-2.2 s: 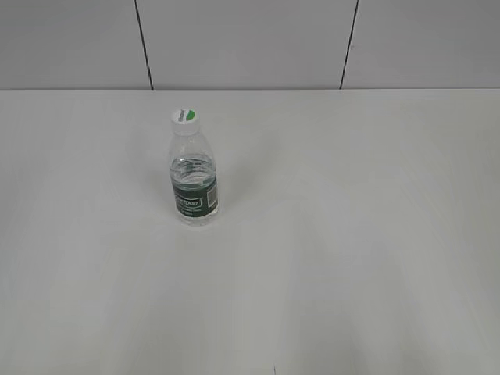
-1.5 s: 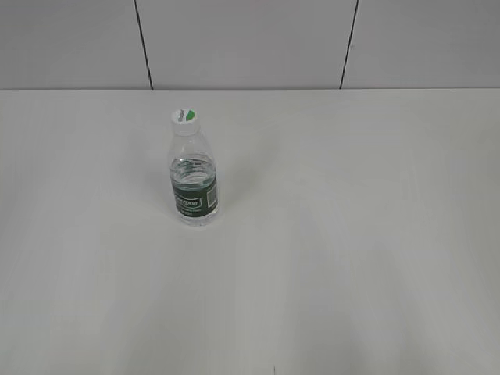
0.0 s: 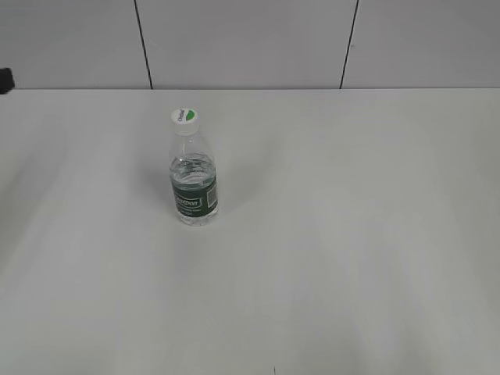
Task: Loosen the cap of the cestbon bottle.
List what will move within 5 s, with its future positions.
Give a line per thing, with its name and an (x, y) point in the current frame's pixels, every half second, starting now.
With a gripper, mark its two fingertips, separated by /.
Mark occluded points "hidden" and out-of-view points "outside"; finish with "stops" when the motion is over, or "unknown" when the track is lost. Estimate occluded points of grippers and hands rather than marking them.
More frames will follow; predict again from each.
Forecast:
robot's left gripper: outside (35, 105)/(56, 109) (92, 130)/(106, 136) (129, 166)/(136, 178) (131, 170)/(137, 182) (128, 163)/(141, 181) (158, 178)/(171, 198) (176, 177)/(183, 200) (199, 171)/(204, 194) (213, 180)/(217, 203) (213, 180)/(217, 202)

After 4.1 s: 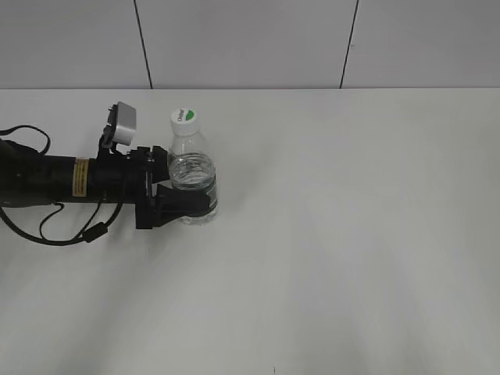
clear water bottle with green label: (193, 173) (193, 172) (192, 171) (192, 170) (209, 175) (229, 175) (253, 173) (265, 183) stops
white and green bottle cap: (185, 120) (185, 119) (185, 118) (184, 116) (203, 121) (226, 120) (252, 120) (268, 129) (272, 130) stops
robot's left gripper: (205, 176)/(210, 199) (213, 181)/(217, 204) (213, 179)/(218, 200) (214, 180)/(218, 197) (226, 186)/(229, 205) (248, 183)/(252, 202) (276, 187)/(279, 209) (289, 196)/(291, 219) (288, 197)/(291, 220) (288, 190)/(292, 212) (284, 192)/(288, 215)
robot's right gripper: outside outside outside outside outside outside outside outside (404, 46)/(457, 59) (313, 75)/(363, 80) (275, 99)/(322, 109)

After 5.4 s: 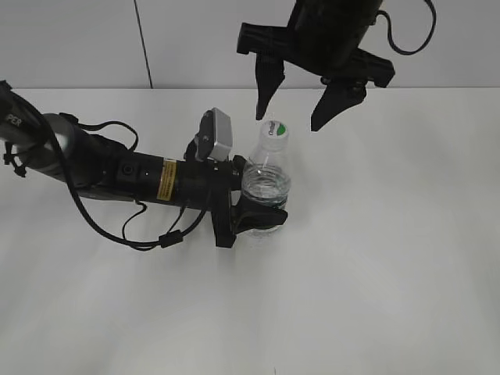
robot's right gripper: (260, 119)/(306, 127) (250, 129)/(296, 134) (257, 133)/(292, 136) (257, 134)/(291, 136) (257, 134)/(291, 136) (252, 146)/(286, 148) (248, 131)/(281, 134) (251, 134)/(284, 135) (255, 130)/(288, 132) (256, 137)/(289, 138) (259, 137)/(284, 138)

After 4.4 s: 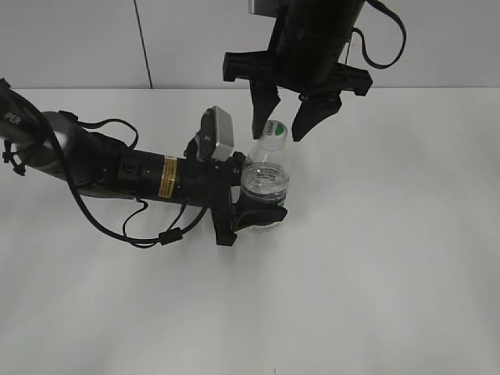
robot's right gripper: (256, 137)/(289, 138) (259, 137)/(284, 138) (261, 140)/(282, 135) (264, 143)/(279, 132) (264, 145)/(273, 131) (268, 147)/(268, 129) (269, 147)/(267, 129) (269, 150)/(268, 126) (263, 137)/(265, 110) (251, 108)/(273, 89) (248, 100)/(284, 97)

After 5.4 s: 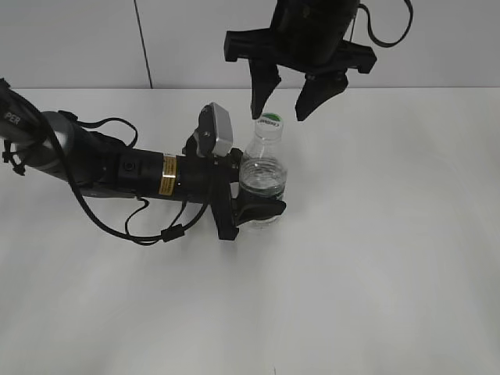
robot's right gripper: (256, 117)/(293, 117) (251, 121)/(288, 123) (249, 134)/(286, 135) (249, 130)/(285, 131) (248, 126)/(284, 127) (253, 126)/(279, 127) (255, 129)/(276, 125) (258, 132)/(272, 120) (262, 134)/(267, 118) (265, 134)/(265, 116) (267, 133)/(267, 115)

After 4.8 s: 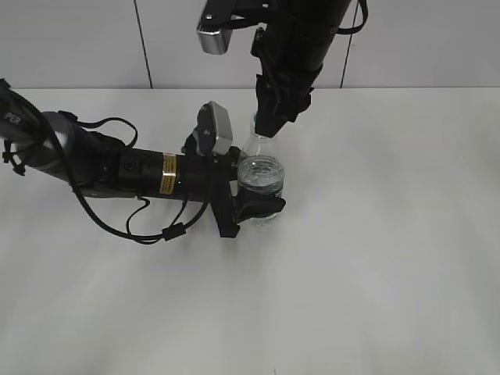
robot's right gripper: (266, 133)/(266, 116) (267, 133)/(267, 115) (268, 137)/(268, 110) (260, 133)/(270, 104) (242, 82)/(274, 67) (241, 76)/(284, 76) (240, 105)/(283, 108) (241, 116)/(283, 118) (246, 119)/(283, 120) (251, 119)/(276, 120) (257, 122)/(277, 115)

